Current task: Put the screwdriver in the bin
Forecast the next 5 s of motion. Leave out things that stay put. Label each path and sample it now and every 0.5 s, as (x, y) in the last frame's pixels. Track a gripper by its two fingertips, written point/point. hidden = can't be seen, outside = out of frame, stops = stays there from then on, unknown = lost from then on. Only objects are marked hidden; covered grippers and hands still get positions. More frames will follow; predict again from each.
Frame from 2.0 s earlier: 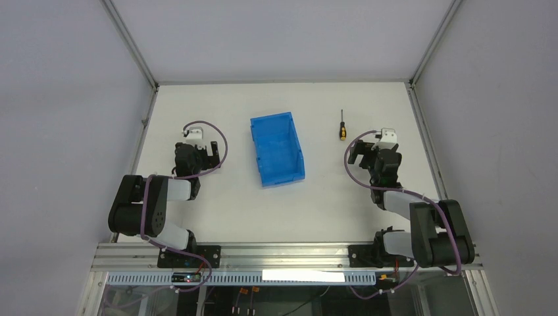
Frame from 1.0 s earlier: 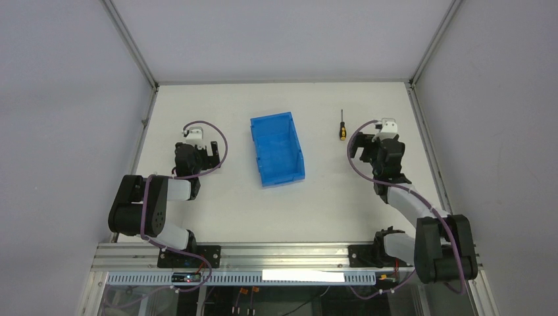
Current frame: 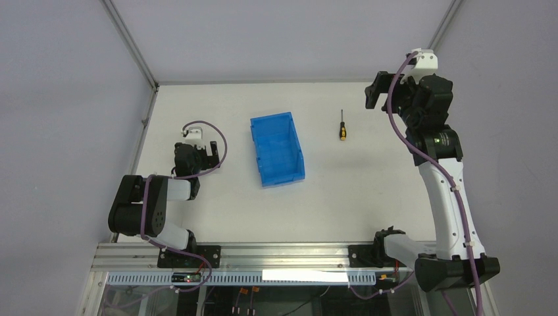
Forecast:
black and yellow screwdriver: (343, 126) (343, 126) (343, 126) (343, 126) (345, 125) (347, 124) (348, 122) (358, 90) (360, 72) (323, 82) (290, 90)
right gripper: (369, 107)/(387, 111) (354, 106)/(372, 109) (342, 118)/(358, 120) (340, 132)/(353, 132) (340, 135)/(350, 135) (344, 134)/(351, 134) (346, 132)/(352, 131) (355, 105)/(362, 104) (360, 93)/(367, 92) (325, 103)/(332, 101) (293, 109)/(300, 107)

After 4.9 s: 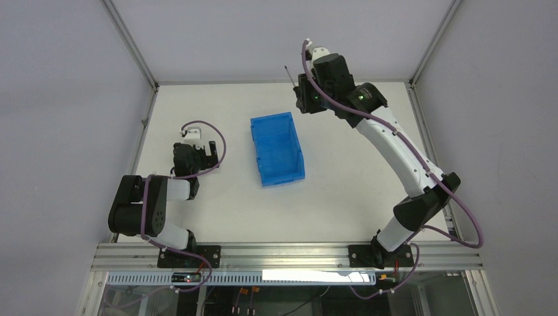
black and yellow screwdriver: (296, 88) (275, 97) (275, 119) (276, 141) (274, 153) stops
right gripper: (298, 107)/(305, 106) (278, 115)/(285, 112) (276, 136)/(283, 134) (276, 156)/(282, 153) (274, 165)/(280, 162) (272, 165)/(281, 163) (269, 158)/(282, 156) (265, 139)/(280, 136) (264, 128)/(280, 126) (268, 127)/(284, 123) (315, 113)/(332, 111)

